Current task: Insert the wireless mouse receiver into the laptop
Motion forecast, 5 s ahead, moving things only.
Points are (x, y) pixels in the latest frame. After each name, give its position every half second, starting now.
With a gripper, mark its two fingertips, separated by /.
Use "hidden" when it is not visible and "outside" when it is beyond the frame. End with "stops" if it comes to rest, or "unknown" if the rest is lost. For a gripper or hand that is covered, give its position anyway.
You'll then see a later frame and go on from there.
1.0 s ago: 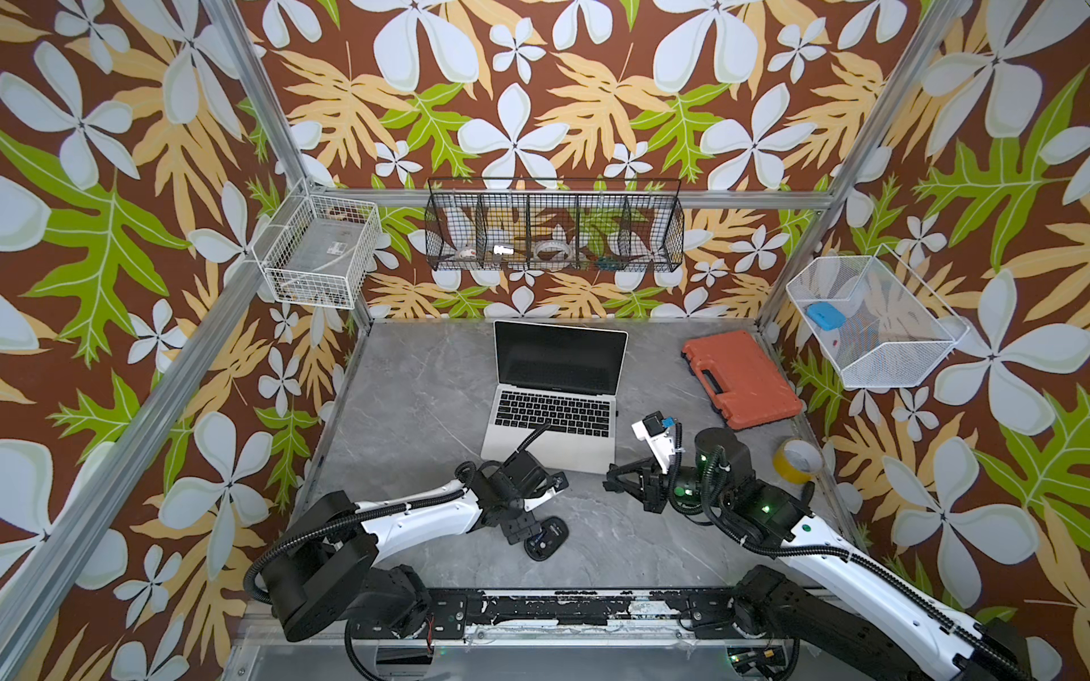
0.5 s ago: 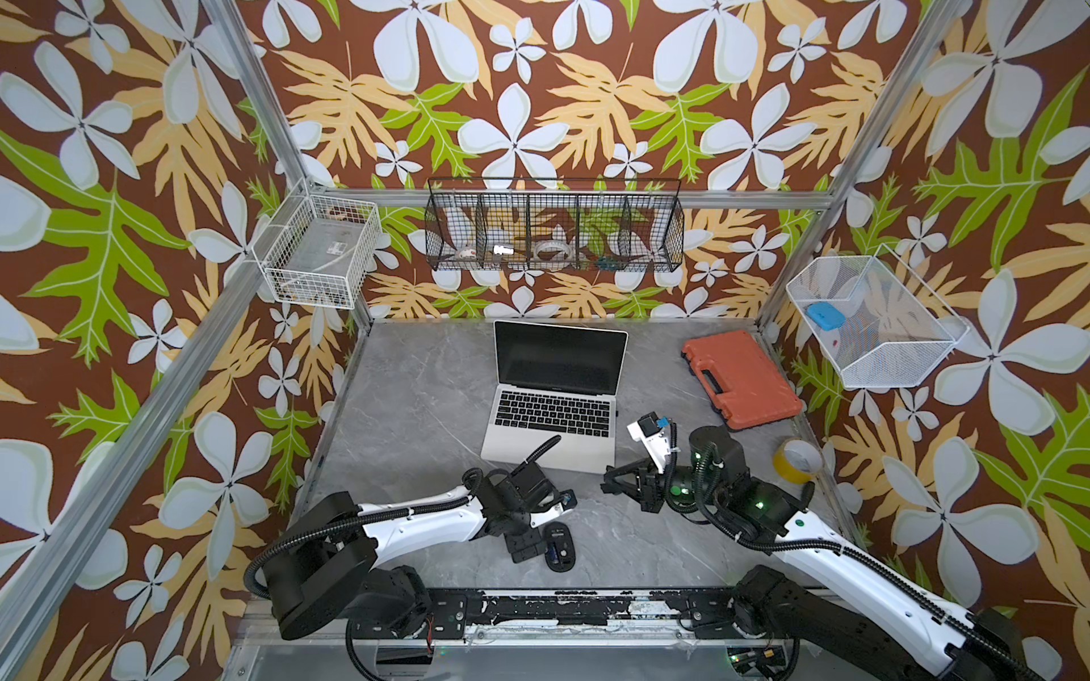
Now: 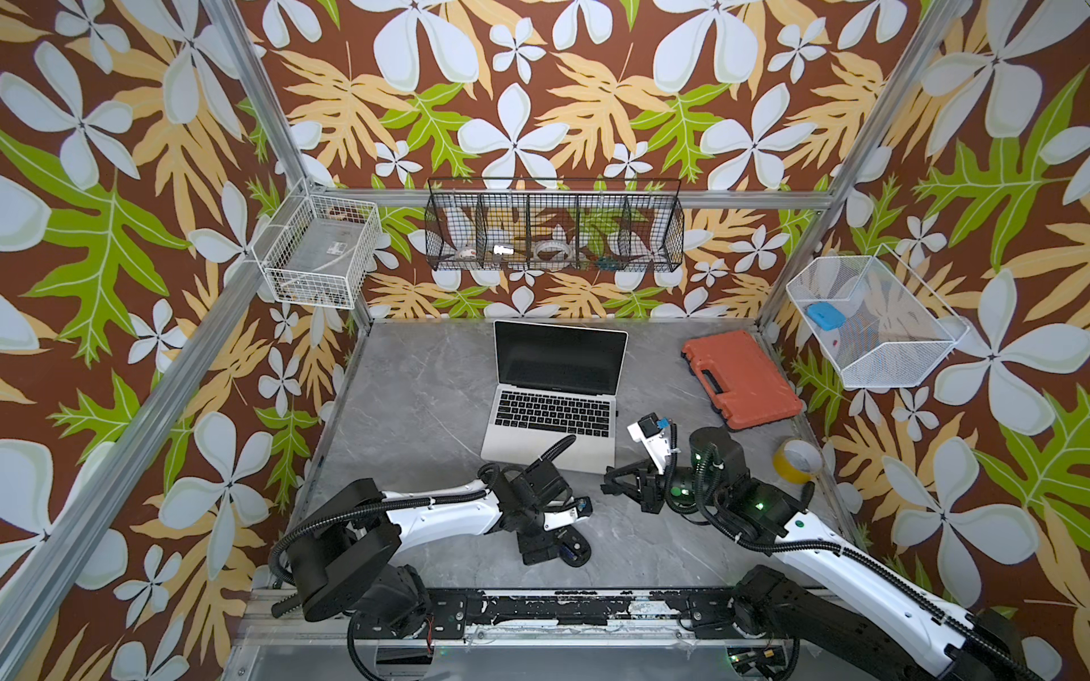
black wireless mouse: (569, 543) (571, 543) (587, 539) (597, 532) (603, 528) (604, 527) (605, 526) stops
robot's left gripper: (545, 514)/(553, 556) (560, 520)/(564, 559) (583, 524)/(589, 551) (593, 518)/(603, 544) (595, 515)/(606, 540) stops
robot's right gripper: (605, 478)/(606, 478) (611, 477)/(612, 476) (641, 477)/(642, 478) (624, 500)/(625, 501) (618, 504)/(618, 505) (614, 508)/(616, 509) (612, 503)/(625, 508) (623, 508)/(628, 509) (622, 514)/(624, 515) (621, 515)/(622, 515) (625, 528)/(629, 528)

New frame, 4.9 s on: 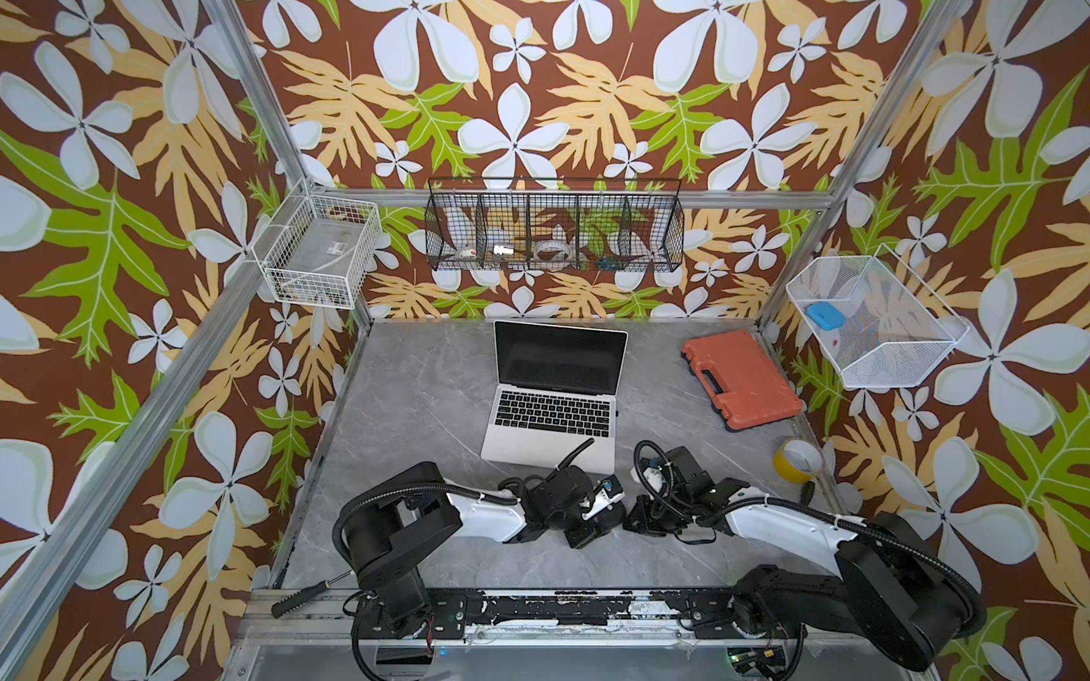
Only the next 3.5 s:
black wireless mouse: (605, 519) (600, 506) (613, 478) (618, 472) (580, 506) (574, 512) stops
robot's left gripper: (594, 508)/(606, 532) (592, 494)/(606, 516) (617, 472)/(619, 487) (593, 452)/(601, 473) (449, 411)/(489, 410) (403, 430)/(448, 418) (408, 423)/(452, 420) (410, 412)/(453, 409)
robot's right gripper: (624, 526)/(626, 527) (633, 483)/(657, 484) (612, 463)/(618, 443) (607, 461)/(612, 449) (565, 502)/(580, 483) (562, 492)/(584, 454) (708, 429)/(753, 439) (695, 416)/(737, 416)

